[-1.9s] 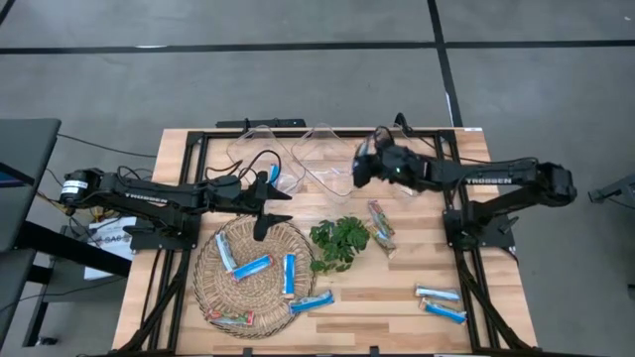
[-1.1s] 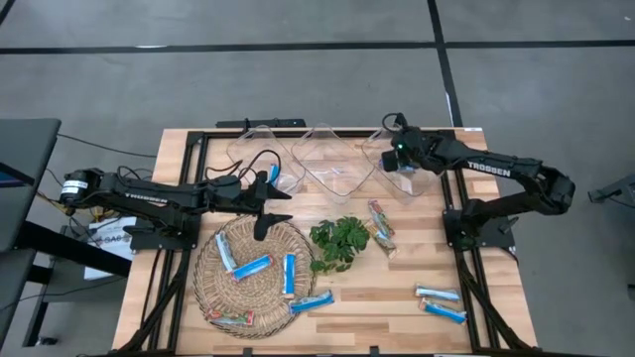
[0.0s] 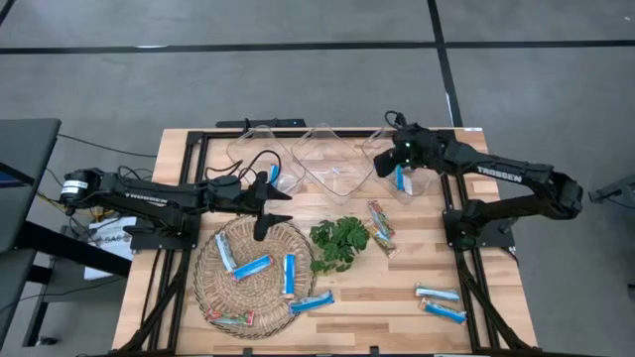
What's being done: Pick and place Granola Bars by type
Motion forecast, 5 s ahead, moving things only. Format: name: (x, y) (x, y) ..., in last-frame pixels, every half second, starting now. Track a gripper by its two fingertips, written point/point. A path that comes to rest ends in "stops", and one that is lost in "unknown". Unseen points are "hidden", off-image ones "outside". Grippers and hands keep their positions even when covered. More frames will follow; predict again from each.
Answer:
blue granola bar: (311, 302) (311, 302) (311, 302) (311, 302) (311, 302) (311, 303) (312, 304) (326, 303) (361, 283) (378, 215) (388, 180)
robot's left gripper: (292, 198)/(293, 216) (292, 198)/(293, 216) (288, 225)/(288, 245) (301, 272)/(298, 293) (308, 290)/(306, 310) (305, 289)/(305, 308) (304, 298)/(304, 306) (318, 307)/(317, 312) (353, 282)/(353, 288) (368, 217)/(369, 222) (379, 184)/(380, 188)
robot's right gripper: (376, 158)/(386, 153) (356, 206)/(359, 197) (363, 244)/(363, 234) (369, 255)/(369, 244) (376, 263)/(376, 252) (378, 264)/(377, 253) (378, 263)/(378, 252) (380, 266)/(379, 255) (390, 255)/(390, 244) (396, 211)/(400, 202) (398, 179)/(405, 172)

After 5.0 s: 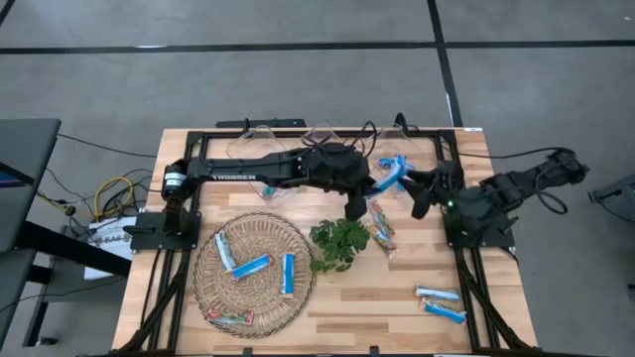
blue granola bar: (388, 180) (385, 174) (382, 174) (383, 173) (389, 167) (400, 159) (406, 157) (406, 164) (406, 171) stops
robot's left gripper: (379, 184)/(380, 188) (384, 178)/(385, 182) (384, 179)/(385, 184) (381, 178)/(382, 184) (369, 163)/(374, 180) (366, 187)/(367, 205) (366, 214)/(363, 234) stops
robot's right gripper: (398, 179)/(405, 172) (389, 171)/(394, 164) (383, 171)/(384, 169) (386, 168)/(386, 168) (395, 165)/(395, 165) (410, 150)/(411, 150) (410, 153)/(411, 152) (403, 162)/(411, 157) (377, 196)/(380, 183) (397, 234)/(391, 218) (399, 245)/(393, 228)

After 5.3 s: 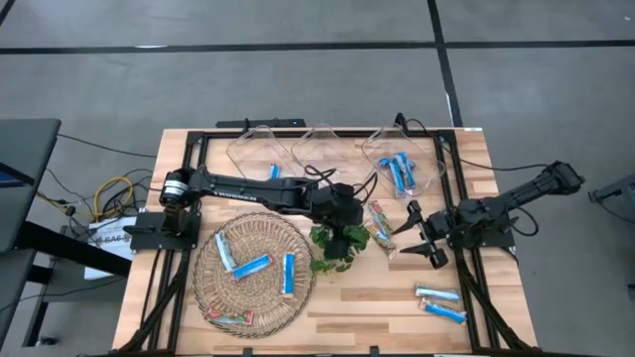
blue granola bar: (252, 267) (252, 267) (252, 267) (252, 267) (252, 267) (252, 267) (251, 269) (260, 256) (269, 243) (278, 230) (271, 179)
robot's left gripper: (362, 222)/(360, 242) (352, 234)/(350, 253) (319, 254)/(319, 273) (269, 242)/(274, 258) (250, 251)/(256, 267) (246, 259)/(251, 275) (241, 262)/(247, 278) (248, 264)/(251, 275) (252, 265)/(254, 270) (279, 232)/(281, 235) (268, 170)/(271, 172)

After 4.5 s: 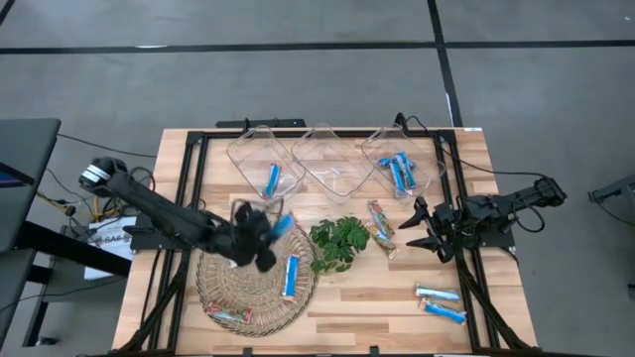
blue granola bar: (278, 230) (271, 179) (263, 159) (262, 163) (263, 166) stops
robot's left gripper: (279, 232)/(281, 235) (268, 170)/(271, 172) (260, 163)/(263, 165) (261, 162)/(264, 165) (264, 158)/(272, 165) (295, 191)/(296, 201) (272, 234)/(274, 243) (246, 271)/(248, 281) (227, 306)/(228, 316) (219, 313)/(218, 323) (221, 314)/(221, 324)

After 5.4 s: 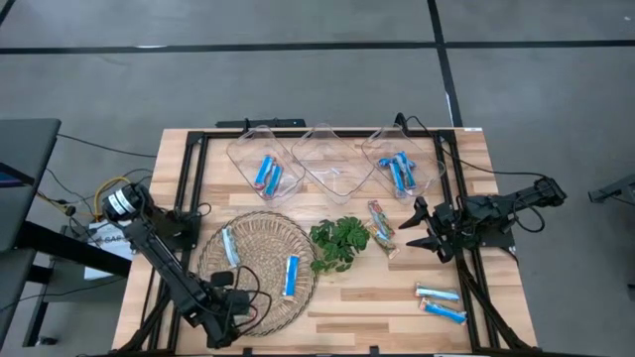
green and red granola bar: (232, 312) (234, 312) (236, 311) (267, 284) (286, 247) (277, 207) (268, 167) (264, 157) (264, 169) stops
robot's left gripper: (232, 306)/(232, 317) (234, 308)/(233, 318) (236, 313)/(236, 316) (274, 297)/(274, 299) (306, 229)/(306, 230) (294, 160)/(295, 161) (273, 144)/(274, 145) (263, 161)/(264, 162) (267, 166)/(268, 167) (267, 161)/(271, 167) (289, 169)/(292, 177)

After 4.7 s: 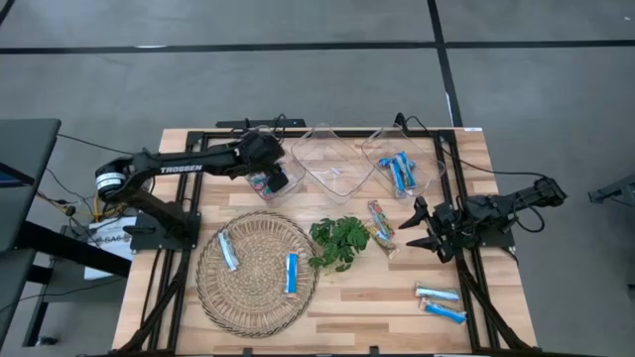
pale blue granola bar: (228, 250) (228, 250) (228, 250) hidden hidden hidden hidden hidden (267, 233) (288, 212) (297, 178)
robot's left gripper: (275, 157)/(280, 164) (294, 202)/(295, 211) (265, 264)/(265, 273) (224, 250)/(231, 254) (216, 252)/(225, 253) (225, 257)/(234, 258) (228, 256)/(236, 257) (233, 255)/(236, 255) (264, 248)/(266, 248) (293, 224)/(294, 225) (299, 189)/(300, 191)

